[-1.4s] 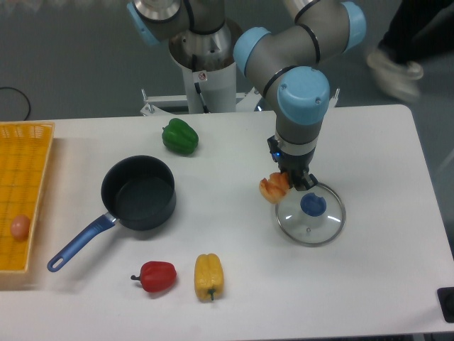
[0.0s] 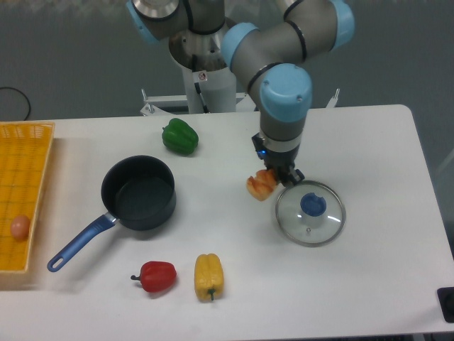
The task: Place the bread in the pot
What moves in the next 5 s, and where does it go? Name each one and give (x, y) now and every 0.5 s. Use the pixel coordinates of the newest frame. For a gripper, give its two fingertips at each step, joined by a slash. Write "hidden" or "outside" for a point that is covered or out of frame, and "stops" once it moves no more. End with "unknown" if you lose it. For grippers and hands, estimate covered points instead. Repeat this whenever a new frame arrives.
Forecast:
bread piece: (269, 180) (219, 181) (169, 182) (155, 175) (143, 174) (141, 181) (139, 188) (143, 191) (148, 189) stops
gripper: (283, 182)/(273, 172) (233, 183)/(224, 173) (180, 183)/(170, 173) (169, 176)/(159, 167) (156, 174)/(146, 165) (153, 181)/(143, 172) (152, 188)/(142, 179) (158, 192)/(143, 180) (162, 197)/(139, 178) (161, 198)/(137, 178) (171, 200)/(145, 181)

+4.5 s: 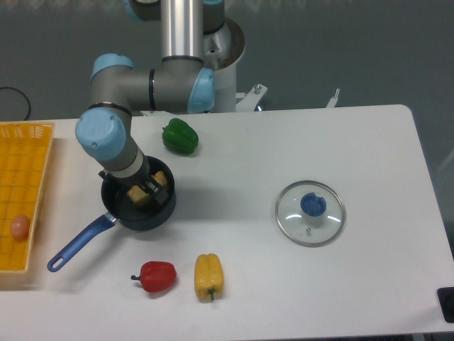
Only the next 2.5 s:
gripper: (161, 198)/(137, 178) (171, 200)/(145, 181) (219, 209)/(193, 187) (253, 211)/(226, 187) (288, 211)/(265, 181) (308, 215)/(286, 183)

